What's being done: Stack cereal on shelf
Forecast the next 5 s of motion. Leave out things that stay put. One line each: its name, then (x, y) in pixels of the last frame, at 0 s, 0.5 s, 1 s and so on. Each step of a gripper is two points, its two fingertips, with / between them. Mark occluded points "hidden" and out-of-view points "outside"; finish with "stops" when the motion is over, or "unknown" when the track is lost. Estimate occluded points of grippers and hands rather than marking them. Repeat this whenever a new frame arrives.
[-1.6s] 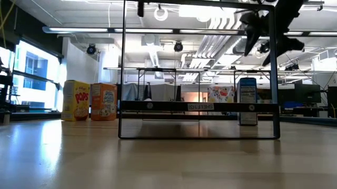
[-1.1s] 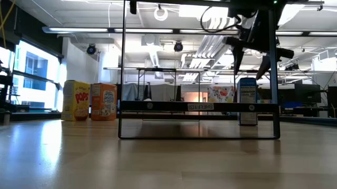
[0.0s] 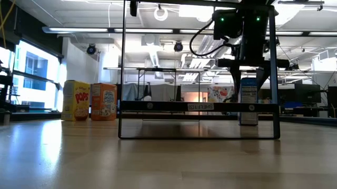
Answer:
blue cereal box: (247, 101) (225, 74) (201, 77) (196, 84) (195, 87) stops
robot's left gripper: outside outside outside outside outside outside outside outside outside outside (154, 16)/(154, 1)
robot's right gripper: (238, 93)/(254, 94) (221, 67)/(230, 69) (193, 67)/(201, 69) (190, 79)/(199, 81) (190, 79)/(200, 81) (189, 79)/(202, 81) (193, 59)/(205, 63) (223, 48)/(233, 52) (216, 11)/(219, 26) (215, 5)/(217, 21) (215, 6)/(218, 23)

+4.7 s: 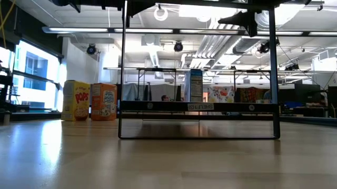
robot's left gripper: (156, 4)/outside (154, 11)/outside outside outside outside outside outside outside outside outside (149, 11)/(154, 4)
robot's right gripper: (215, 6)/(218, 22) (215, 6)/(218, 23) (215, 5)/(218, 22) (217, 10)/(219, 26) (217, 15)/(220, 30) (217, 16)/(221, 31) (217, 17)/(221, 31) (218, 19)/(222, 33) (218, 18)/(222, 33) (220, 25)/(225, 39) (220, 26)/(226, 40)

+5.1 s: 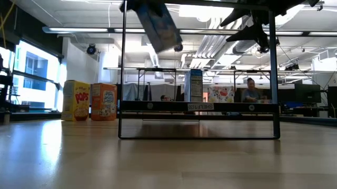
blue cereal box: (159, 27) (157, 60) (163, 70) (166, 73) (166, 76) (166, 80) (166, 82) (166, 85) stops
robot's left gripper: (155, 23)/(161, 17) (152, 55)/(161, 53) (161, 63)/(169, 59) (158, 69)/(167, 66) (159, 70)/(168, 67) (160, 74)/(169, 71) (158, 74)/(171, 70) (160, 71)/(173, 66) (155, 55)/(166, 50) (142, 46)/(142, 46) (157, 85)/(157, 85)
robot's right gripper: (220, 26)/(226, 40) (220, 26)/(226, 40) (220, 26)/(226, 40) (220, 27)/(226, 41) (220, 28)/(226, 41) (220, 28)/(226, 41) (220, 28)/(226, 41) (220, 28)/(226, 41) (220, 28)/(226, 41) (220, 28)/(226, 41) (216, 36)/(224, 49)

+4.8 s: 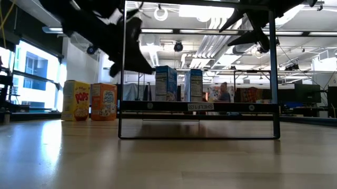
robot's left gripper: (153, 73)/(153, 73) (164, 86)/(164, 86) (178, 84)/(178, 84) (183, 81)/(183, 81) (182, 61)/(182, 61) outside outside stops
robot's right gripper: (219, 32)/(227, 44) (213, 41)/(221, 54) (212, 35)/(219, 49) (211, 34)/(219, 48) (211, 32)/(218, 47) (286, 27)/(304, 43) outside outside outside outside outside

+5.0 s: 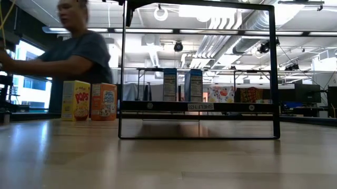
orange cereal box: hidden hidden hidden hidden hidden hidden hidden hidden hidden (255, 31) (213, 69)
robot's left gripper: outside outside (161, 2)/(161, 2) outside outside outside outside outside outside outside outside
robot's right gripper: outside outside outside outside outside outside outside outside outside (253, 7)/(260, 12) (215, 61)/(221, 63)

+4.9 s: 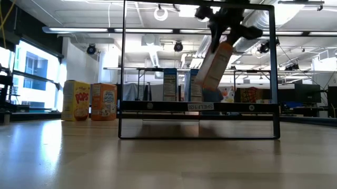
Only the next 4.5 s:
orange cereal box: (213, 67) (210, 78) (210, 80) stops
robot's right gripper: (215, 53)/(221, 56) (209, 66)/(215, 68) (209, 67)/(216, 69) (206, 66)/(216, 70) (198, 63)/(211, 68) (200, 64)/(212, 69) (206, 62)/(218, 68) (198, 57)/(209, 64) (202, 58)/(212, 65) (206, 58)/(215, 65)

